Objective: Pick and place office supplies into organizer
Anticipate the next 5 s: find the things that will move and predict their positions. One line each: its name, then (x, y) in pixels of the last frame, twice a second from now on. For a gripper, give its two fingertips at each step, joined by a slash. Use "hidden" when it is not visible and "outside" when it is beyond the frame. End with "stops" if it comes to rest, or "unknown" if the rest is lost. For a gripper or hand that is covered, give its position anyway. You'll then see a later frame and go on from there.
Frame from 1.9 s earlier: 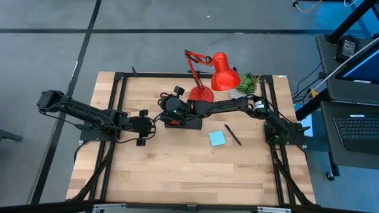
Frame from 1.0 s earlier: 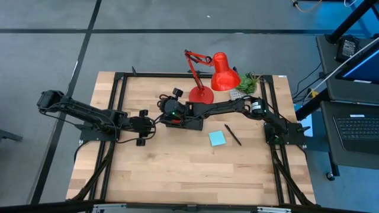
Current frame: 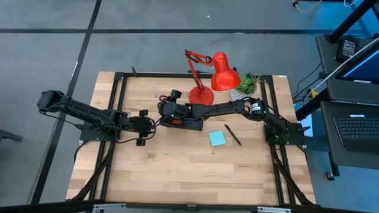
robot's right gripper: (160, 106)/(163, 99) (162, 106)/(165, 100) (171, 115)/(174, 108) (202, 138)/(207, 131) (218, 139)/(225, 134) (223, 132)/(230, 127) (225, 131)/(230, 127) stops

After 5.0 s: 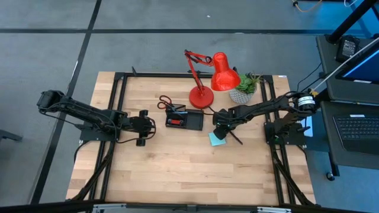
black pen: (233, 135) (231, 135) (230, 134) (229, 134) hidden hidden (177, 106) (176, 105) hidden hidden hidden
robot's right gripper: (225, 129)/(228, 127) (226, 129)/(227, 127) (226, 129)/(227, 128) (218, 128)/(220, 127) (197, 123)/(198, 122) (176, 111)/(176, 109) (170, 97)/(171, 95) (169, 99)/(170, 97) (170, 104)/(170, 102) (172, 106)/(173, 104) (172, 107)/(173, 103)

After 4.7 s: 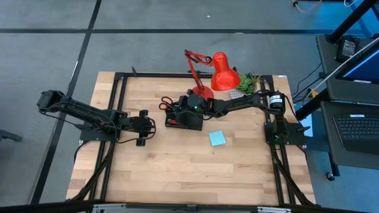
robot's right gripper: (172, 106)/(173, 104) (172, 107)/(174, 102) (173, 110)/(176, 103) (188, 134)/(190, 128) (209, 139)/(213, 134) (215, 137)/(219, 135) (217, 136)/(217, 136) (217, 136)/(217, 136) (217, 135)/(217, 135) (218, 137)/(218, 137) (217, 139)/(217, 139)

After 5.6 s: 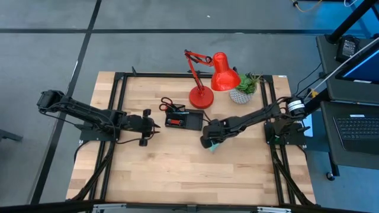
light blue sticky note pad: (213, 142) (202, 147) (200, 149) stops
robot's left gripper: (161, 128)/(160, 132) (165, 141)/(163, 144) (176, 146)/(173, 150) (186, 151)/(183, 155) (192, 149)/(189, 153) (192, 147)/(188, 151) (191, 147)/(188, 151) (192, 147)/(189, 151) stops
robot's right gripper: (213, 142)/(213, 142) (205, 148)/(205, 148) (204, 149)/(204, 149) (203, 149)/(203, 149) (202, 149)/(202, 149) (202, 149)/(202, 149) (202, 150)/(202, 150) stops

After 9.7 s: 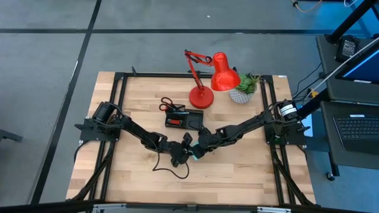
light blue sticky note pad: (198, 150) (198, 150) (198, 150) (197, 150) (197, 149) (196, 146) (197, 136) (197, 127) (198, 120) (197, 117) (197, 114)
robot's left gripper: (196, 150)/(194, 154) (196, 151)/(195, 153) (194, 153)/(194, 154) (194, 153)/(194, 153) (194, 153)/(194, 153) (194, 149)/(194, 149) (196, 141)/(196, 141) (197, 131)/(197, 131) (198, 122)/(198, 122) (195, 116)/(195, 116) (198, 113)/(198, 113)
robot's right gripper: (199, 150)/(199, 150) (199, 150)/(199, 150) (199, 150)/(199, 150) (198, 150)/(198, 150) (196, 150)/(199, 147) (205, 145)/(208, 141) (219, 137)/(223, 132) (223, 135)/(225, 130) (223, 135)/(224, 131) (223, 135)/(224, 130) (223, 132)/(225, 127)

